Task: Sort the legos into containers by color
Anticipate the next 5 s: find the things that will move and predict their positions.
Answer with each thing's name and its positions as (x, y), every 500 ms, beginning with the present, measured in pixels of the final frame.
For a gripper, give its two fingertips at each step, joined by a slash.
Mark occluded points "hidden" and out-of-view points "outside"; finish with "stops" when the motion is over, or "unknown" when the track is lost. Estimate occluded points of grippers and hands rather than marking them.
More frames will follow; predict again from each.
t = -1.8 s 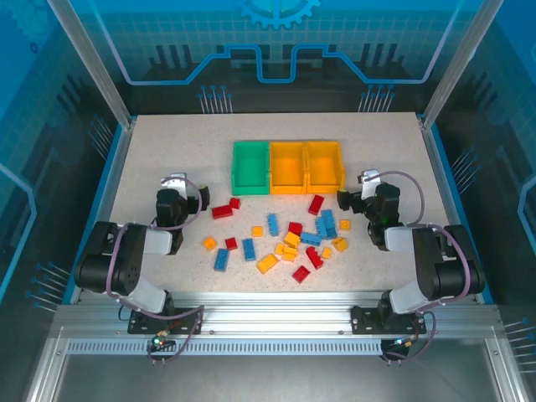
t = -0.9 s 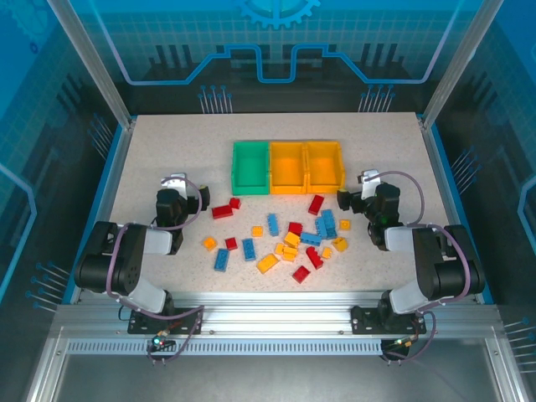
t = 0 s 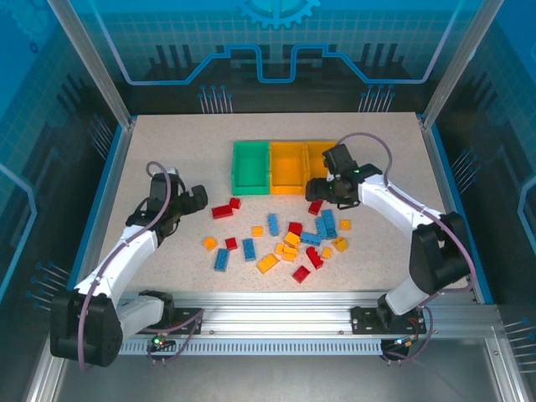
green bin: (250, 168) (250, 168) (250, 168) (250, 168) (250, 168) (252, 166) (257, 161) stops
yellow bin: (287, 168) (287, 168) (287, 168) (287, 168) (287, 168) (289, 167) (294, 164) stops
long red brick: (316, 204) (316, 204) (316, 205) (312, 203) (316, 186) (329, 167) (334, 173) (338, 179) stops
robot's left gripper: (170, 201)/(199, 193) (175, 207)/(204, 199) (175, 207)/(204, 200) (176, 208)/(204, 200) (178, 212)/(206, 204) (192, 211)/(220, 204) (205, 215)/(232, 210) (210, 215)/(234, 211) (213, 213)/(230, 210) (209, 203)/(226, 200) (248, 176)/(265, 176)
robot's right gripper: (312, 194)/(336, 196) (309, 202)/(329, 205) (308, 203)/(324, 205) (306, 207)/(315, 208) (304, 183)/(312, 184) (324, 164)/(332, 165) (321, 168)/(333, 169) (324, 173)/(343, 177) (323, 172)/(345, 174) (342, 177)/(364, 180) (347, 182)/(360, 185)

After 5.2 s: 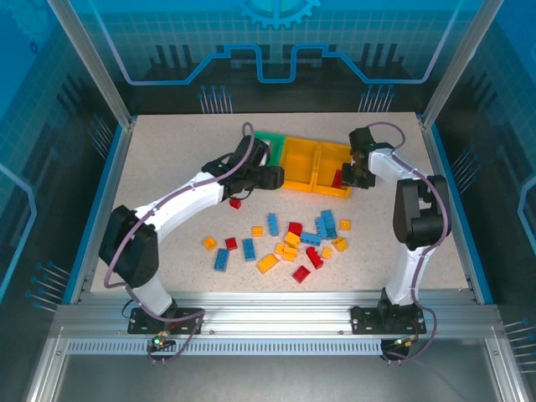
green bin: (260, 158) (255, 170) (252, 175) stops
yellow bin: (297, 163) (292, 171) (289, 174) stops
small red brick: (234, 203) (231, 210) (229, 214) (229, 214) (229, 214) (229, 214) hidden hidden hidden hidden (324, 186)
robot's left gripper: (261, 175)/(278, 176) (285, 173)/(302, 176) (305, 169)/(321, 172) (310, 171)/(332, 175) (271, 172)/(299, 178) (217, 210)/(243, 205) (219, 219)/(240, 213) (225, 218)/(235, 215) (238, 205)/(247, 203) (306, 165)/(315, 166) (320, 168)/(334, 169)
robot's right gripper: (347, 183)/(356, 185) (342, 182)/(346, 183) (336, 185)/(345, 186) (349, 180)/(368, 184) (349, 192)/(367, 196) (339, 205)/(358, 208) (341, 208)/(361, 211) (342, 208)/(362, 211) (349, 208)/(370, 211) (346, 221)/(366, 226) (347, 226)/(366, 231)

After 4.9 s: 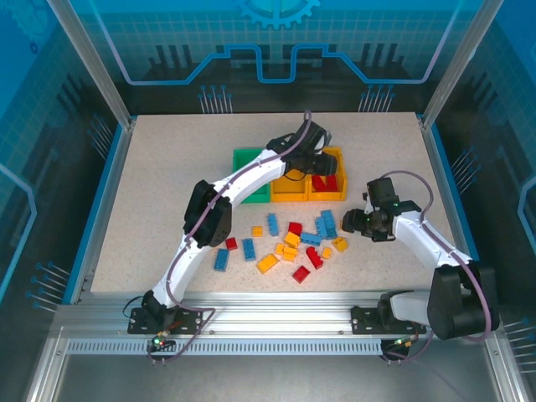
small yellow brick: (345, 224) hidden hidden (346, 224) (343, 218) (313, 197) (288, 181) stops
robot's left gripper: (321, 168)/(332, 169) (307, 169)/(333, 171) (277, 182)/(303, 184) (256, 185)/(283, 184) (232, 193)/(259, 189) (226, 204)/(254, 199) (225, 209)/(252, 205) (243, 224)/(266, 225) (243, 231)/(263, 232) (249, 230)/(260, 231) (257, 215)/(266, 216)
robot's right gripper: (347, 226)/(366, 231) (342, 230)/(360, 235) (339, 223)/(356, 227) (339, 222)/(353, 224) (338, 211)/(348, 212) (297, 171)/(306, 173) (283, 167)/(296, 171) (283, 165)/(301, 170) (308, 168)/(327, 175) (322, 175)/(341, 184) (336, 202)/(357, 208)

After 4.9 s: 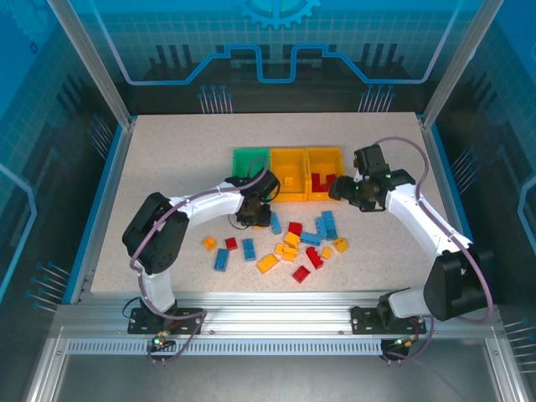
small yellow brick: (260, 223) hidden (286, 182) (289, 189) (289, 189) (289, 189) (289, 189) (287, 189) (281, 189) stops
small yellow brick: (340, 244) (340, 244) (340, 244) (340, 244) (341, 243) (342, 243) hidden (289, 172) (285, 175) stops
robot's left gripper: (254, 222)/(263, 223) (275, 172)/(285, 172) (278, 169)/(292, 168) (276, 162)/(296, 160) (248, 177)/(268, 173) (219, 191)/(240, 185) (202, 228)/(224, 218) (197, 247)/(218, 234) (203, 250)/(218, 241) (209, 236)/(217, 231) (263, 167)/(272, 166)
robot's right gripper: (334, 193)/(355, 199) (340, 224)/(359, 230) (335, 242)/(353, 245) (331, 247)/(351, 245) (334, 247)/(346, 245) (331, 230)/(340, 228) (293, 179)/(301, 181) (282, 171)/(299, 175) (288, 171)/(307, 176) (323, 194)/(345, 199) (338, 222)/(359, 227)

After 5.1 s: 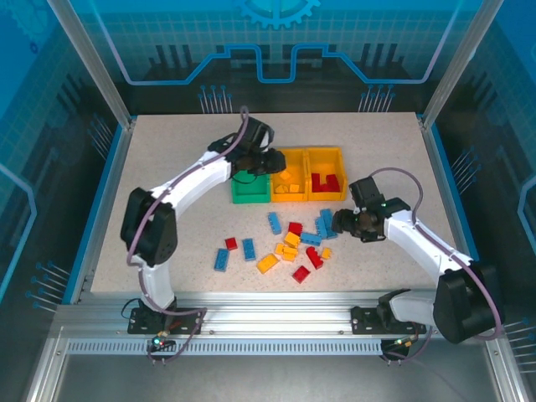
long blue brick: (321, 228) (321, 228) (321, 228) (321, 228) (319, 228) (313, 215) (273, 179) (259, 178) (250, 179) stops
robot's left gripper: (273, 167)/(282, 165) (285, 167)/(300, 164) (272, 169)/(298, 165) (240, 182)/(267, 175) (217, 192)/(244, 182) (214, 198)/(240, 188) (203, 218)/(230, 207) (204, 244)/(232, 236) (204, 262)/(230, 256) (211, 266)/(225, 264) (217, 246)/(228, 243)
robot's right gripper: (338, 226)/(359, 231) (336, 234)/(352, 238) (315, 222)/(333, 223) (314, 225)/(328, 224) (314, 224)/(321, 223) (309, 211)/(316, 210) (271, 174)/(277, 175) (252, 166)/(260, 167) (246, 167)/(264, 170) (283, 177)/(303, 179) (304, 224)/(324, 222)

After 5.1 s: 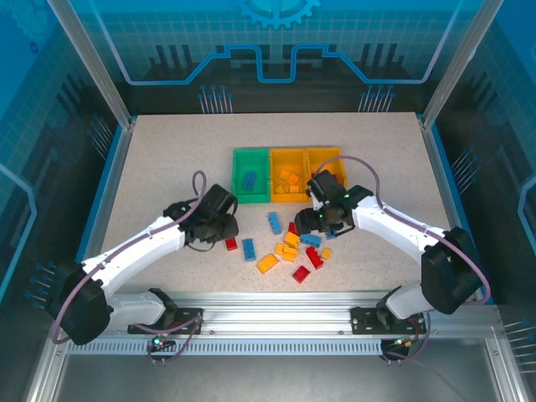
red arch brick: (314, 257) (314, 257) (314, 257) (314, 257) (314, 257) (314, 257) (314, 257) (315, 240) (320, 201) (323, 168) (325, 171)
robot's left gripper: (220, 232)/(231, 229) (237, 179)/(247, 176) (243, 177)/(254, 175) (243, 177)/(254, 175) (242, 180)/(255, 177) (233, 181)/(255, 176) (226, 193)/(249, 187) (218, 198)/(241, 193) (235, 222)/(260, 225) (271, 256)/(294, 270) (287, 262)/(307, 276)
robot's right gripper: (301, 226)/(321, 224) (314, 247)/(332, 245) (310, 260)/(326, 255) (318, 262)/(333, 258) (331, 257)/(346, 257) (313, 262)/(326, 259) (309, 257)/(319, 253) (307, 247)/(313, 245) (322, 190)/(328, 190) (322, 164)/(327, 165) (319, 167)/(336, 168)

